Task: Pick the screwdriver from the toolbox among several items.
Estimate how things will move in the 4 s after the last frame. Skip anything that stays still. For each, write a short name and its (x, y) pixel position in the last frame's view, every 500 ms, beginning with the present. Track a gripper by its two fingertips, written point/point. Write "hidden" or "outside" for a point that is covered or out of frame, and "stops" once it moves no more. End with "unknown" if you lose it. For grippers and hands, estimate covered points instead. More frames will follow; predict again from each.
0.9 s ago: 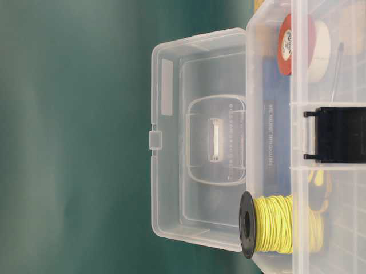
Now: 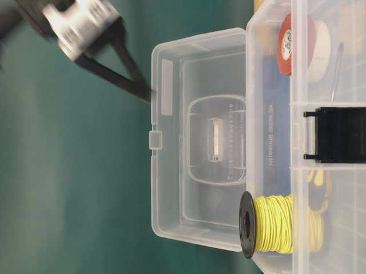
yellow and black screwdriver: (325, 143) (325, 143) (324, 144) (250, 137) (227, 144) (362, 243) hidden hidden hidden
black robot gripper: (152, 100)/(154, 95) (286, 153)/(288, 149) (330, 156)/(327, 152) (257, 148)/(257, 142) (236, 154)/(239, 146) outside outside outside outside

